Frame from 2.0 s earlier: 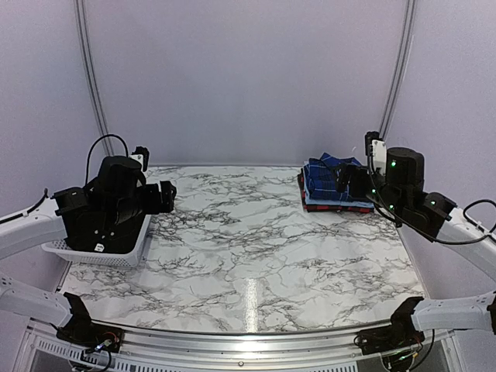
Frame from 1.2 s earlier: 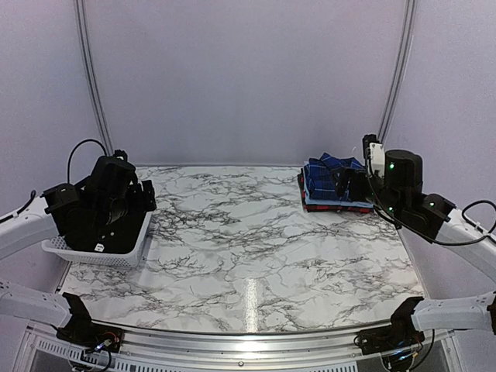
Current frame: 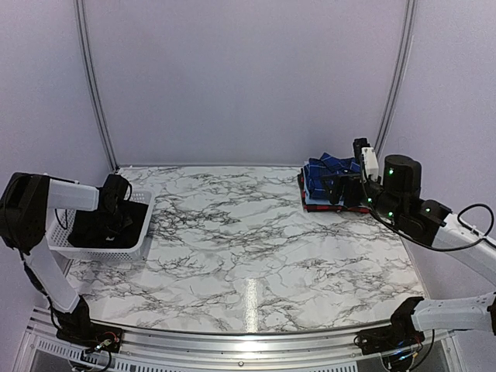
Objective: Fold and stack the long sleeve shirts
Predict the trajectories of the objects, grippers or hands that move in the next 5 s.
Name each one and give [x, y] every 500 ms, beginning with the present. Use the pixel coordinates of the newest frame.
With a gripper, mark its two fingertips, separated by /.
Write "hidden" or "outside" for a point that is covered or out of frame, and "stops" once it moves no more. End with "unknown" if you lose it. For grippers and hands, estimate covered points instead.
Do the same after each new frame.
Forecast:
black long sleeve shirt: [108, 226] [109, 220] [134, 173] [200, 184] [246, 223] [257, 253] [258, 257] [258, 257] [260, 255] [258, 237] [256, 220]
robot's left gripper: [115, 232]/[123, 228] [113, 209]/[113, 209] [119, 154]/[119, 154] [189, 134]/[189, 134] [244, 197]/[250, 197] [214, 208]/[231, 207] [209, 246]/[225, 248] [217, 245]/[232, 248] [228, 244]/[228, 244] [230, 213]/[230, 213] [219, 130]/[219, 130]
robot's right gripper: [321, 179]/[347, 176] [320, 179]/[347, 176] [318, 177]/[344, 174] [319, 173]/[345, 169] [313, 179]/[337, 172] [290, 215]/[310, 203] [260, 275]/[277, 258] [265, 279]/[281, 266] [276, 269]/[278, 266] [280, 222]/[280, 222] [302, 114]/[302, 114]

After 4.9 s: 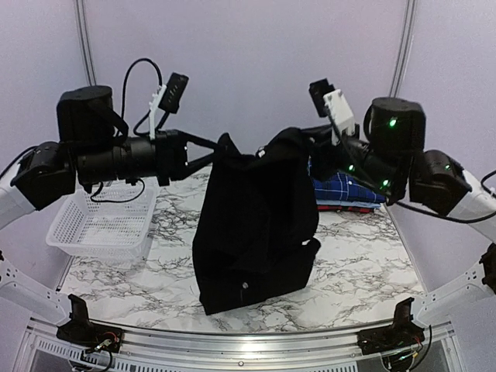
black long sleeve shirt: [256, 221] [258, 217] [266, 251] [266, 253] [266, 253] [266, 253] [264, 252] [263, 245] [263, 235] stops
robot's left gripper: [225, 151]/[225, 151] [200, 87]/[200, 87] [209, 191]/[225, 185] [205, 238]/[226, 238] [228, 292]/[248, 297] [244, 300]/[258, 304] [238, 277]/[238, 277] [177, 215]/[177, 215] [146, 128]/[146, 128] [145, 145]/[145, 145] [141, 152]/[159, 145]
robot's right gripper: [296, 135]/[296, 135] [287, 97]/[287, 97] [286, 187]/[297, 185] [295, 208]/[311, 204] [294, 249]/[312, 243] [299, 276]/[316, 270] [307, 280]/[307, 280] [339, 242]/[339, 242] [372, 222]/[372, 222] [392, 212]/[392, 212] [360, 205]/[372, 208]

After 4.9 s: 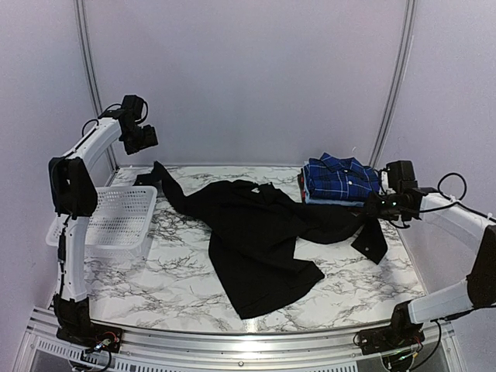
black long sleeve shirt: [261, 235] [261, 235] [261, 235] [261, 235] [262, 236] [262, 237] [262, 238] [261, 239] [259, 239] [254, 247] [248, 254]
robot's left gripper: [139, 150]/[155, 144] [170, 156]/[191, 153] [219, 242]/[238, 247] [257, 284]/[271, 288] [262, 291]/[267, 292] [250, 292]/[251, 292] [235, 293]/[235, 293] [215, 293]/[215, 293] [209, 294]/[209, 294] [185, 299]/[185, 299] [158, 302]/[158, 302]
robot's right gripper: [365, 206]/[375, 208] [329, 217]/[346, 216] [306, 253]/[316, 250] [308, 267]/[317, 265] [308, 271]/[318, 269] [293, 290]/[303, 286] [284, 297]/[290, 294] [285, 294]/[290, 292] [285, 294]/[286, 294] [296, 279]/[296, 279] [305, 296]/[308, 295]

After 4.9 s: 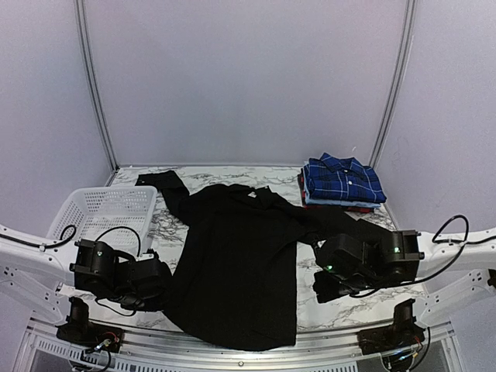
black long sleeve shirt: [248, 253] [247, 255] [246, 255] [246, 255] [246, 255] [246, 256] [248, 259] [250, 263] stops
robot's left gripper: [160, 301]/[160, 301] [155, 303]/[155, 303] [155, 302]/[155, 302] [155, 302]/[155, 302] [155, 302]/[155, 302] [155, 302]/[155, 302] [150, 306]/[150, 306] [148, 307]/[148, 307] [136, 288]/[161, 286] [174, 253]/[192, 252] [200, 251]/[215, 252]
robot's right gripper: [313, 288]/[313, 288] [250, 329]/[261, 324] [249, 337]/[258, 333] [255, 332]/[259, 331] [240, 333]/[251, 329] [256, 329]/[256, 329] [322, 326]/[322, 326] [325, 341]/[325, 341] [297, 292]/[314, 291] [282, 214]/[285, 214] [268, 217]/[269, 217]

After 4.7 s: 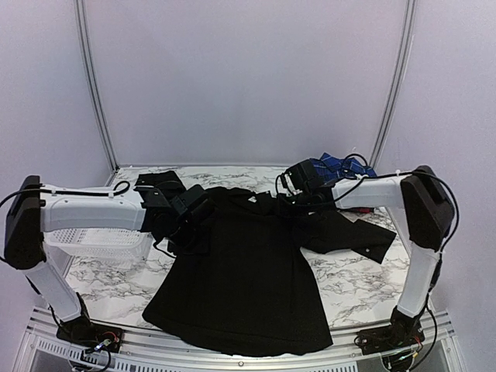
robot's left gripper: [193, 250]/[209, 250] [200, 254]/[215, 255] [197, 259]/[211, 261] [191, 240]/[206, 240] [174, 222]/[187, 220] [165, 222]/[179, 219] [172, 185]/[188, 181] [180, 187]/[193, 183] [174, 186]/[184, 179] [181, 181]/[181, 181] [174, 191]/[186, 184]
robot's right gripper: [275, 212]/[276, 212] [268, 211]/[269, 211] [267, 186]/[270, 187] [260, 185]/[269, 186] [242, 190]/[251, 190] [267, 198]/[276, 199] [256, 196]/[267, 196] [251, 185]/[262, 184] [255, 187]/[266, 186] stops

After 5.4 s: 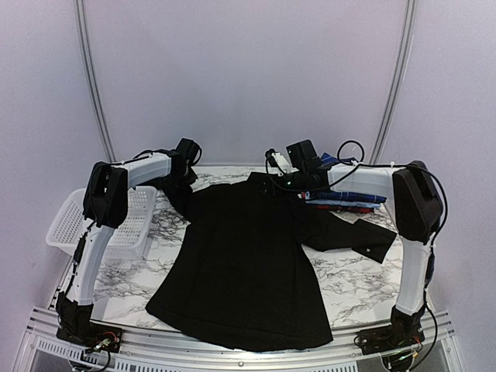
black long sleeve shirt: [252, 260] [253, 260] [257, 264] [257, 264] [257, 265] [257, 265] [257, 265] [258, 264] [261, 258] [266, 255] [268, 257]
robot's left gripper: [177, 188]/[184, 182] [187, 174]/[187, 174] [242, 209]/[243, 209] [222, 216]/[236, 217] [186, 238]/[201, 237] [153, 266]/[171, 265] [145, 296]/[159, 294] [147, 308]/[154, 307] [174, 297]/[174, 297] [197, 299]/[197, 299] [217, 316]/[217, 316]
robot's right gripper: [257, 191]/[268, 189] [259, 187]/[270, 186] [275, 192]/[287, 191] [266, 198]/[280, 196] [230, 216]/[248, 209] [246, 217]/[249, 216] [248, 194]/[248, 194] [240, 173]/[240, 173] [239, 141]/[239, 141] [273, 98]/[273, 98] [279, 118]/[279, 118]

